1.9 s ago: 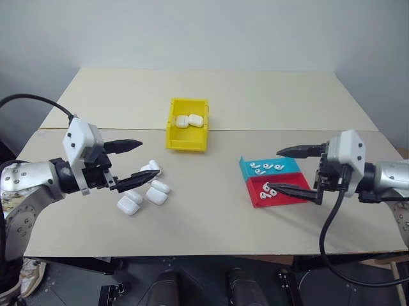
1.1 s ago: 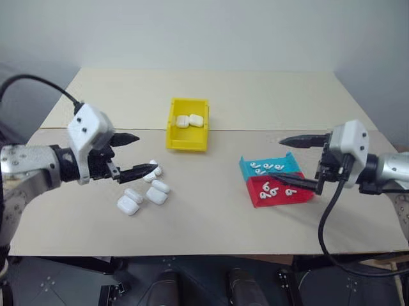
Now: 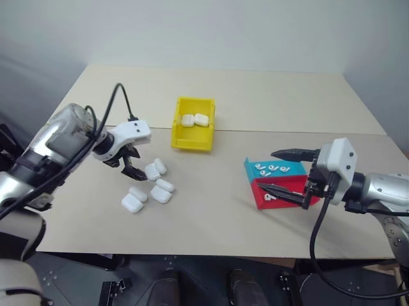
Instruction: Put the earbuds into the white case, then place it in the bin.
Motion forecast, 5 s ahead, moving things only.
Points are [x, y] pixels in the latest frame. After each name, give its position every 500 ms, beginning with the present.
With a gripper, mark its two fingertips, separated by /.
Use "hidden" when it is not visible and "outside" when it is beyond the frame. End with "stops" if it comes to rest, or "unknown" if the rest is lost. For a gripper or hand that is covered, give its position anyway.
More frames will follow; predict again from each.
white earbud case: [155, 170] [155, 170] [155, 170] [151, 165] [148, 136] [167, 117] [201, 140] [203, 154] [205, 159] [205, 159] [205, 156]
white earbud: [295, 194] [295, 194] [295, 194] [293, 193] hidden [295, 194] [291, 193] [290, 192] [291, 193] [291, 193] [287, 181]
left gripper: [140, 157]/[147, 178] [149, 159]/[151, 180] [148, 164]/[152, 185] [146, 161]/[152, 177] [145, 134]/[156, 149] [165, 116]/[178, 134] [199, 131]/[210, 166] [201, 143]/[210, 179] [203, 149]/[213, 185] [203, 149]/[213, 184] [204, 146]/[213, 181]
right gripper: [270, 154]/[257, 184] [271, 154]/[256, 184] [271, 156]/[256, 186] [269, 156]/[254, 186] [269, 151]/[255, 180] [273, 145]/[259, 173] [285, 159]/[279, 186] [287, 175]/[287, 194] [290, 180]/[289, 196] [291, 185]/[289, 196] [286, 177]/[285, 184]

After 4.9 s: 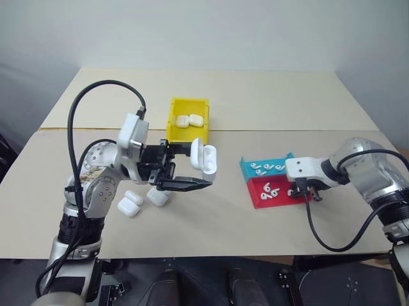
white earbud case: [204, 158] [210, 147] [224, 142] [227, 145] [229, 147] [224, 145] [218, 143] [215, 145] [212, 146] [210, 145] [213, 141]
white earbud: [291, 193] [267, 134] [244, 107] [238, 125] [235, 136] [229, 136] [223, 135] [219, 136] [215, 136] [214, 136] [217, 132]
white earbud: [268, 167] [271, 168] [268, 167] [268, 167] [268, 167] [265, 166] [264, 165] [264, 165] [264, 165] [263, 161] [265, 132]
left gripper: [203, 149]/[212, 183] [208, 138]/[219, 171] [222, 133]/[231, 166] [225, 136]/[233, 169] [227, 138]/[234, 171] [222, 136]/[230, 169] [217, 135]/[225, 167] [213, 136]/[223, 168] [210, 137]/[220, 169] [209, 136]/[219, 168] [211, 133]/[222, 164]
right gripper: [291, 189]/[290, 195] [264, 130]/[262, 138] [240, 104]/[236, 113] [235, 120]/[230, 131] [238, 124]/[231, 142] [252, 130]/[249, 151] [261, 147]/[264, 162] [262, 158]/[266, 168] [261, 162]/[264, 169] [260, 157]/[261, 163] [264, 126]/[262, 135]

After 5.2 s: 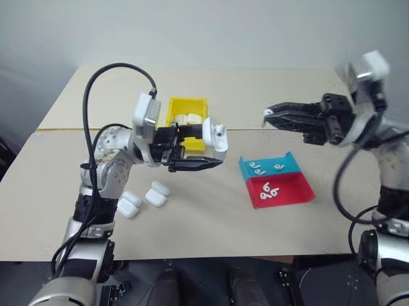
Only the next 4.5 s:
white earbud case: [215, 138] [222, 138] [222, 140] [222, 141] [228, 145] [254, 144] [243, 137] [193, 92] [194, 126] [192, 133]
white earbud: [220, 129] [227, 130] [226, 132] [226, 133] [233, 136] [256, 136] hidden hidden hidden hidden
white earbud: [267, 115] [238, 119] [232, 133] [228, 144] [233, 149] [259, 149] hidden hidden hidden hidden
left gripper: [213, 131]/[224, 161] [220, 130]/[229, 161] [220, 132]/[228, 163] [220, 133]/[228, 164] [226, 136]/[234, 168] [249, 136]/[258, 166] [236, 129]/[247, 154] [183, 97]/[204, 101] [184, 120]/[205, 118] [159, 99]/[182, 117]
right gripper: [267, 108]/[264, 118] [238, 114]/[235, 122] [231, 126]/[228, 139] [226, 135]/[223, 151] [243, 135]/[242, 138] [225, 127]/[224, 131] [249, 123]/[249, 126] [267, 124]/[268, 126] [267, 132]/[267, 135] [273, 145]/[273, 148]

